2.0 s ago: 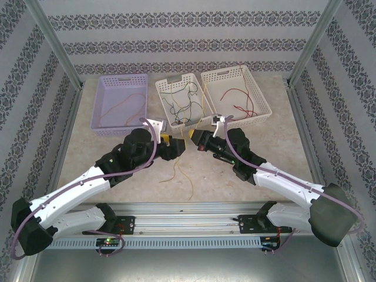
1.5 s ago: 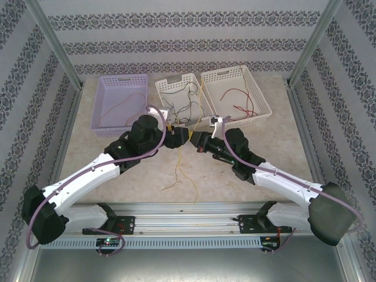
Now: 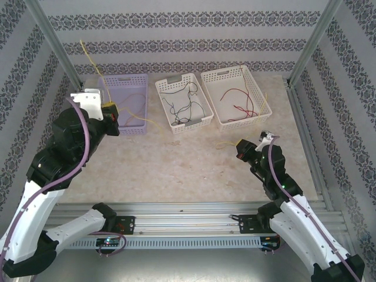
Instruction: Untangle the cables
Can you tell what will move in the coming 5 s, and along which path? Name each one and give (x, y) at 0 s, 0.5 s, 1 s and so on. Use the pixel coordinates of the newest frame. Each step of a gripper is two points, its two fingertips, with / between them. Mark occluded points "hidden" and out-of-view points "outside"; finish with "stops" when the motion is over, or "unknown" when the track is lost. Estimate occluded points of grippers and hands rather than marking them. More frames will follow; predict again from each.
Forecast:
yellow cable: (113, 103) (100, 73) (107, 70) (120, 101) (124, 116) (123, 123) (120, 128) (120, 132) (133, 131) stops
yellow cable: (248, 132) (250, 135) (253, 137) (253, 140) (252, 141) (250, 141) (246, 142) (242, 143) (232, 138) (193, 103) (141, 90)
robot's left gripper: (113, 104)/(113, 104) (103, 86)/(103, 86) (108, 82)/(108, 82) (123, 104)/(123, 104) (132, 113)/(132, 113) (132, 116)/(137, 116) (127, 111)/(141, 110) (123, 101)/(140, 99) (115, 106)/(133, 100) (91, 122)/(113, 112) (84, 147)/(106, 137)
robot's right gripper: (239, 141)/(239, 141) (238, 144)/(238, 144) (240, 146)/(240, 146) (239, 148)/(239, 148) (238, 150)/(238, 150) (236, 150)/(236, 150) (235, 151)/(235, 151) (232, 151)/(232, 151) (221, 147)/(221, 147) (176, 104)/(176, 104) (126, 87)/(126, 87)

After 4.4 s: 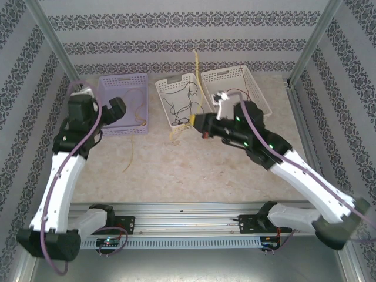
yellow cable: (133, 132) (133, 132) (133, 132) (133, 132) (133, 132) (133, 132) (133, 132) (133, 132) (133, 131) (134, 120) (130, 112)
yellow cable: (200, 105) (148, 92) (128, 94) (127, 102) (125, 105) (124, 106) (124, 106) (124, 106) (124, 106) (124, 106) (120, 106)
robot's left gripper: (98, 112)/(119, 103) (82, 142)/(104, 132) (84, 148)/(106, 138) (85, 148)/(107, 138) (89, 147)/(111, 138) (101, 148)/(122, 140) (115, 159)/(133, 150) (117, 150)/(133, 142) (124, 141)/(130, 138) (126, 128)/(126, 128) (122, 101)/(122, 101)
robot's right gripper: (191, 118)/(191, 118) (135, 87)/(135, 87) (132, 108)/(132, 108) (132, 112)/(137, 113) (129, 97)/(138, 97) (134, 79)/(147, 76) (173, 102)/(188, 94) (216, 135)/(233, 123) (224, 150)/(241, 139) stops

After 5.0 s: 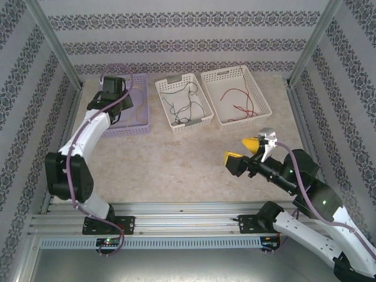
robot's left gripper: (121, 100)/(122, 100) (121, 104)/(121, 104) (115, 105)/(126, 103) (109, 93)/(128, 88) (108, 99)/(128, 92) (111, 111)/(129, 101) (103, 124)/(123, 115) (97, 147)/(118, 140) (100, 136)/(121, 132) (107, 135)/(127, 133) (108, 133)/(129, 132)
robot's right gripper: (225, 152)/(241, 141) (222, 157)/(239, 147) (222, 157)/(238, 148) (222, 159)/(239, 151) (222, 160)/(239, 151) (220, 160)/(236, 153) (236, 145)/(259, 144) (253, 132)/(274, 136) (247, 131)/(268, 134) stops

